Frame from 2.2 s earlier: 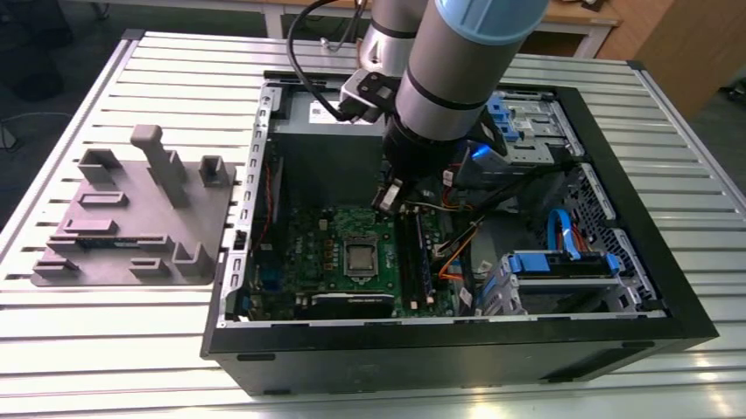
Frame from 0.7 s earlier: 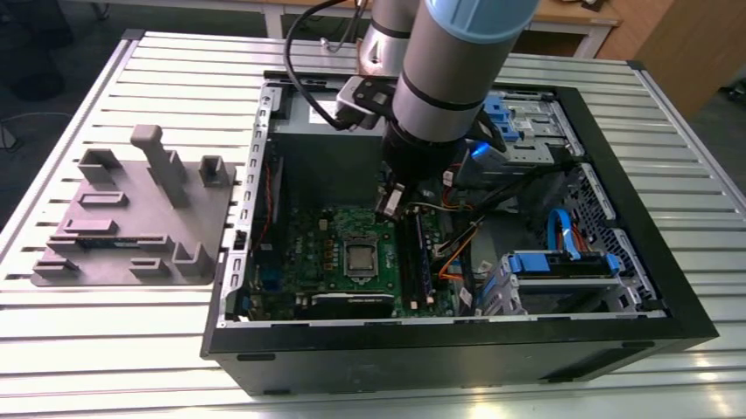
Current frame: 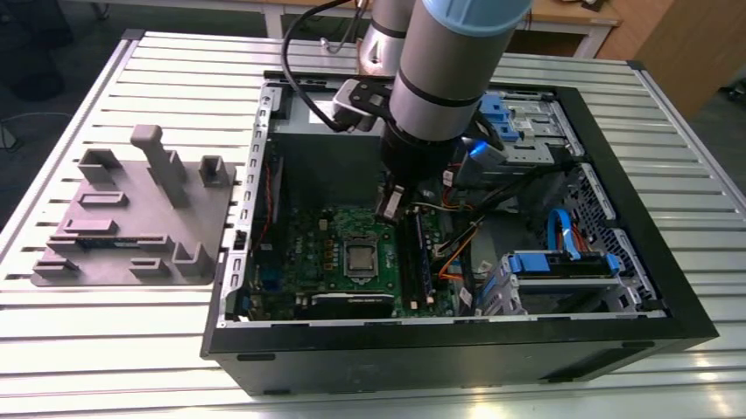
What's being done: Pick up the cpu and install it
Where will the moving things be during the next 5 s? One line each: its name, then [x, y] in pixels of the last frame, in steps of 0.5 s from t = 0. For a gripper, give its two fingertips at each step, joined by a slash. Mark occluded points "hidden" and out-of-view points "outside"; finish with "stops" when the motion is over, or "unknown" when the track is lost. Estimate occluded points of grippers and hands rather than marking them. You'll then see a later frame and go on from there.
gripper: [391, 219]/[391, 219] [388, 221]/[388, 221] [388, 221]/[388, 221] [388, 221]/[388, 221] [388, 222]/[388, 222] [388, 223]/[388, 223] [388, 225]/[388, 225] [388, 228]/[388, 228] [388, 231]/[388, 231] [388, 234]/[388, 234] [388, 239]/[388, 239]

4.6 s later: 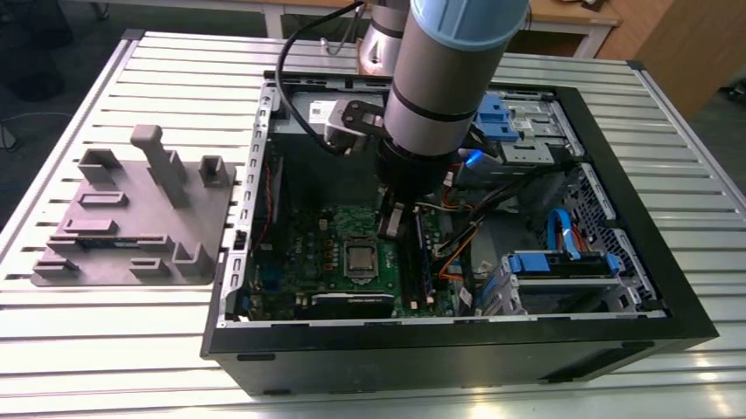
gripper: [388, 235]/[388, 235] [388, 240]/[388, 240] [388, 244]/[388, 244] [389, 246]/[389, 246] [390, 248]/[390, 248] [391, 249]/[391, 249] stops

